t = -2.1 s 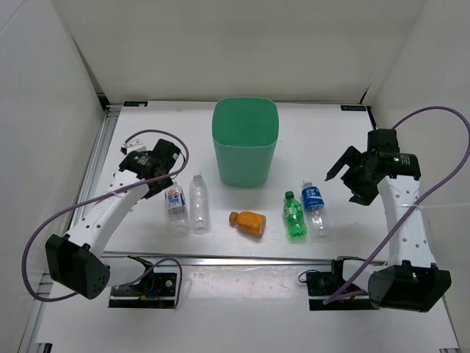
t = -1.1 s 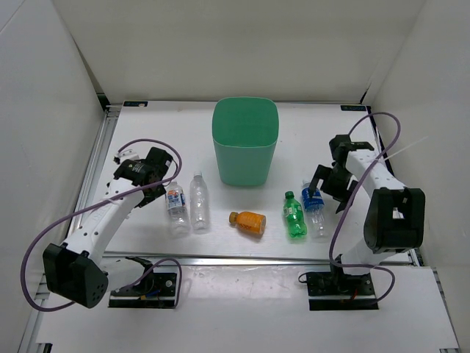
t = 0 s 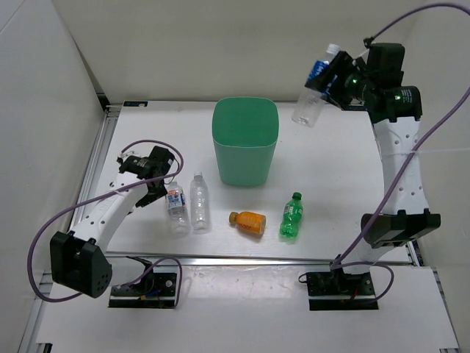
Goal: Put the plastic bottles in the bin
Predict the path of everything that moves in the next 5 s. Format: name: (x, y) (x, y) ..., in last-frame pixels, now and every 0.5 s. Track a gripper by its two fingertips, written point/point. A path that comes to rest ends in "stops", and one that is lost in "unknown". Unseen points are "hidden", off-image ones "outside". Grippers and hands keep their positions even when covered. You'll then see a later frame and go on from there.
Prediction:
clear bottle with blue label: (316, 86) (257, 99) hidden hidden hidden hidden hidden hidden hidden hidden hidden
green soda bottle: (292, 216) (290, 215) (290, 215) (291, 216) (292, 187) (282, 90) (231, 139) (236, 149) (240, 156) stops
clear bottle with blue, white and orange label: (176, 209) (176, 209) (176, 209) (176, 209) (176, 209) (176, 209) (176, 209) (176, 209) (176, 209) (176, 177) (194, 111)
robot's left gripper: (127, 211)/(151, 199) (129, 206)/(153, 195) (129, 208)/(153, 197) (129, 209)/(153, 197) (129, 210)/(152, 198) (129, 211)/(152, 199) (132, 202)/(155, 191) (145, 202)/(168, 192) (161, 203)/(184, 194) (168, 186)/(182, 181) (183, 87)/(195, 76)
robot's right gripper: (306, 85)/(320, 96) (246, 96)/(265, 105) (300, 128)/(323, 141) (287, 203)/(309, 214) (285, 193)/(299, 201) (285, 60)/(297, 70) (246, 100)/(266, 111) (277, 100)/(299, 111) (284, 107)/(305, 117) (288, 111)/(309, 123) (294, 115)/(314, 129)

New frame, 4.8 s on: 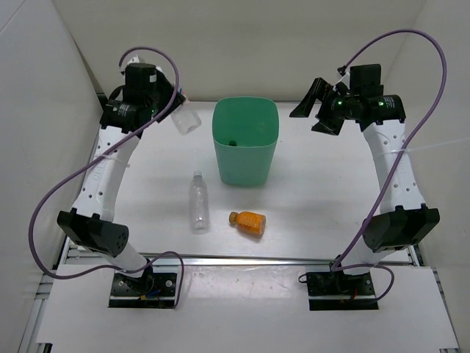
clear bottle with blue, white and orange label: (179, 109) (226, 116) (255, 127) (250, 136) stops
clear unlabelled bottle: (199, 202) (199, 202) (199, 202) (199, 202) (197, 203) (205, 152) (219, 84) (234, 100) (245, 126) stops
small orange bottle: (248, 222) (248, 222) (248, 222) (248, 222) (248, 222) (248, 222) (248, 222) (248, 222) (248, 222) (248, 222) (251, 172)
robot's left gripper: (172, 109)/(184, 98) (230, 88)/(243, 81) (197, 109)/(223, 100) (175, 199)/(199, 194) (185, 202)/(207, 199) (189, 159)/(202, 155) (206, 66)/(220, 59) (209, 110)/(235, 102) (145, 180)/(171, 170) (134, 202)/(160, 190) (134, 200)/(160, 189)
robot's right gripper: (292, 115)/(312, 128) (302, 117)/(322, 131) (302, 124)/(322, 138) (299, 128)/(318, 143) (298, 131)/(317, 146) (298, 132)/(317, 147) (298, 133)/(317, 147) (297, 141)/(317, 152) (244, 225)/(262, 210) (244, 230)/(259, 213) (236, 210)/(249, 199)

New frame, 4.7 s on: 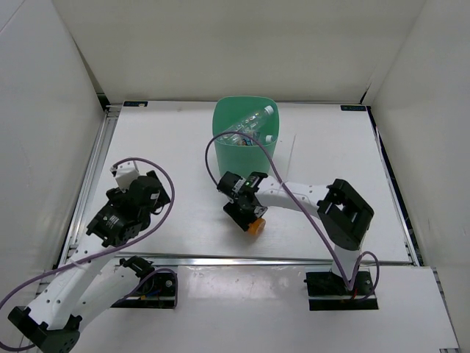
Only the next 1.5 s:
small orange bottle: (249, 220) (253, 146) (256, 95) hidden
robot's right gripper: (247, 228)/(258, 217) (218, 165)/(234, 156) (245, 113)/(273, 109) (282, 133)/(308, 143)

